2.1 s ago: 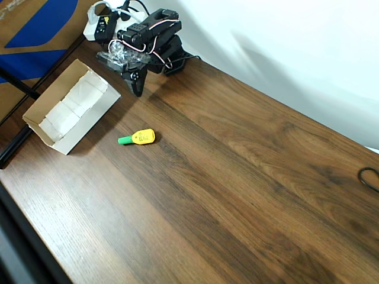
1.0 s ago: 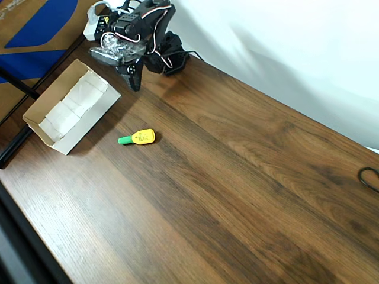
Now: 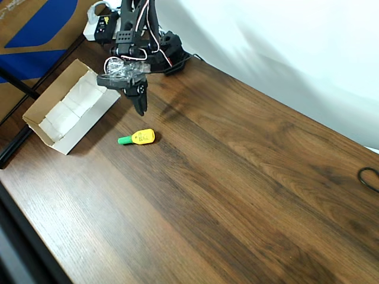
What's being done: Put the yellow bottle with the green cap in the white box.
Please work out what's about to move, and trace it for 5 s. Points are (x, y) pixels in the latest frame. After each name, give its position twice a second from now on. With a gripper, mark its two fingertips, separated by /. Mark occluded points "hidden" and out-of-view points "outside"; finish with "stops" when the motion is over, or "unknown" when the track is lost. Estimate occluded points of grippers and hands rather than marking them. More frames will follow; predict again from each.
yellow bottle with green cap: (139, 138) (139, 138) (139, 138) (139, 138) (139, 138) (138, 136) (138, 134) (137, 131) (135, 127) (119, 116) (101, 99)
gripper: (128, 124)/(125, 125) (124, 129)/(119, 131) (129, 138)/(124, 143) (130, 140)/(123, 148) (125, 149)/(117, 156) (130, 154)/(121, 167) (137, 154)/(129, 166) (141, 154)/(139, 160) (142, 154)/(141, 156) (121, 146)/(118, 148) (92, 121)/(88, 123)

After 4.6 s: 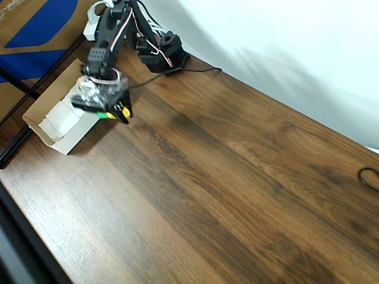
yellow bottle with green cap: (115, 113) (97, 95) (83, 83) (74, 82) (62, 77) (71, 86) (79, 96) (86, 104) stops
gripper: (115, 142)/(112, 144) (85, 118)/(82, 119) (64, 102)/(59, 102) (54, 103)/(49, 103) (39, 94)/(35, 93) (41, 99)/(37, 99) (39, 105)/(34, 105) (44, 107)/(42, 108) (63, 108)/(63, 108) (98, 109)/(98, 109) (107, 113)/(107, 113)

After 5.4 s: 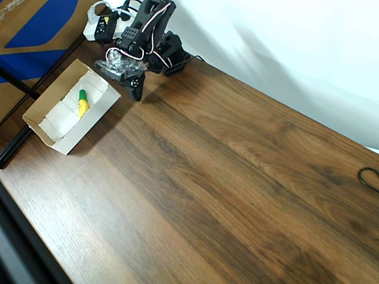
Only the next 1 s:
gripper: (115, 110)/(115, 110) (123, 103)/(123, 103) (123, 102)/(123, 102)

